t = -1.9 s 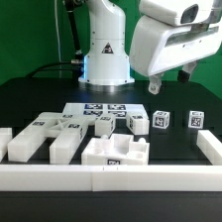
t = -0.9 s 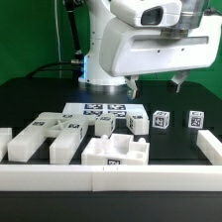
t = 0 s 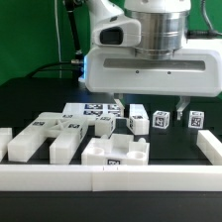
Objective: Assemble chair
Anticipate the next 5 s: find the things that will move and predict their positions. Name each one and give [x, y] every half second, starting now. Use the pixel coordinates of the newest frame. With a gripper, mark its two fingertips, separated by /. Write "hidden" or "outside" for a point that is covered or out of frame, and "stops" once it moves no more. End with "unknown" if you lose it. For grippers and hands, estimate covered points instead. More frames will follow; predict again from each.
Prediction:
white chair seat: [116, 152] [116, 152] [116, 152] [116, 152] [116, 152] [117, 153] [118, 154] [135, 155] [157, 156] [170, 156] [176, 156]
gripper: [130, 117]/[171, 119] [133, 117]/[174, 122] [130, 141]/[172, 143] [128, 145]/[170, 146] [127, 156]/[167, 157] [142, 157]/[153, 158] [146, 157]/[148, 157] [149, 157]/[151, 157] [185, 159]/[187, 159] [201, 159]/[203, 159] [205, 158]/[208, 157]

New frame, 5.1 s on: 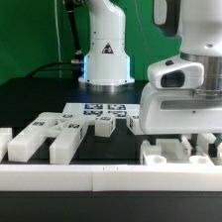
gripper: [200, 157]/[206, 157] [173, 141]/[213, 142] [156, 120]/[195, 120] [149, 120]/[187, 119] [136, 116]/[170, 115] [130, 116]/[164, 115] [120, 117]/[153, 118] [120, 115]/[152, 115] [124, 117]/[156, 117] [126, 120]/[158, 119] [126, 126]/[157, 125]

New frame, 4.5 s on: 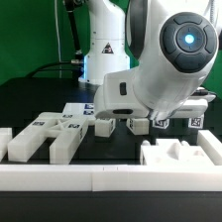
white tagged chair leg: [137, 123] [137, 123] [138, 123] [139, 123] [143, 117] [147, 111] [154, 103] [164, 102] [175, 106] [187, 110] [196, 115]
gripper: [126, 120]/[158, 119] [126, 126]/[157, 125] [133, 126]/[151, 126] [134, 126]/[149, 125] [139, 109]/[155, 109] [141, 115]/[157, 115] [147, 96]/[165, 95] [150, 99]/[168, 99] [161, 95]/[180, 95] [171, 93]/[191, 93] [187, 101]/[207, 100]

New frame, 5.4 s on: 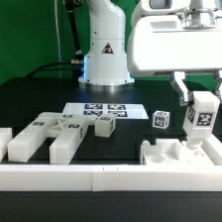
white tagged chair leg: [200, 119] [202, 125] [204, 132] [206, 137] stops
gripper: [193, 104]/[213, 103] [195, 110]/[214, 110] [197, 116]/[217, 115] [199, 124]/[217, 123] [202, 125]/[220, 124] [195, 126]/outside [190, 124]/outside [188, 110]/outside [184, 116]/outside [183, 122]/outside [188, 124]/outside

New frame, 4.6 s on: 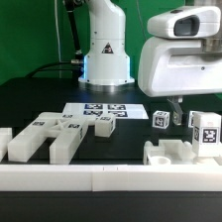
gripper: [185, 123]/outside [193, 124]/[220, 122] [197, 123]/[217, 123] [196, 123]/[217, 124] [199, 122]/[218, 126] [202, 122]/[220, 126] [192, 121]/outside [192, 123]/outside [192, 129]/outside [192, 132]/outside [201, 130]/[218, 127]

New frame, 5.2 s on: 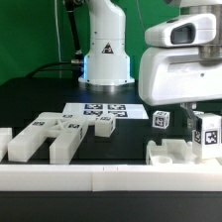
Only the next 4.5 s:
white chair seat: [182, 156] [184, 157] [187, 157] [188, 157] [188, 157] [188, 157] [188, 157] [186, 157] [186, 157] [189, 157]
white tagged chair leg: [207, 139] [209, 139] [212, 139] [214, 140] [214, 140] [214, 140] [214, 140] [213, 140] [214, 141] [215, 141]
gripper: [200, 130]/[218, 128] [199, 129]/[220, 130] [204, 129]/outside [200, 127]/outside [196, 128]/outside [197, 131]/outside [199, 132]/outside [208, 131]/outside [206, 131]/outside [206, 130]/outside

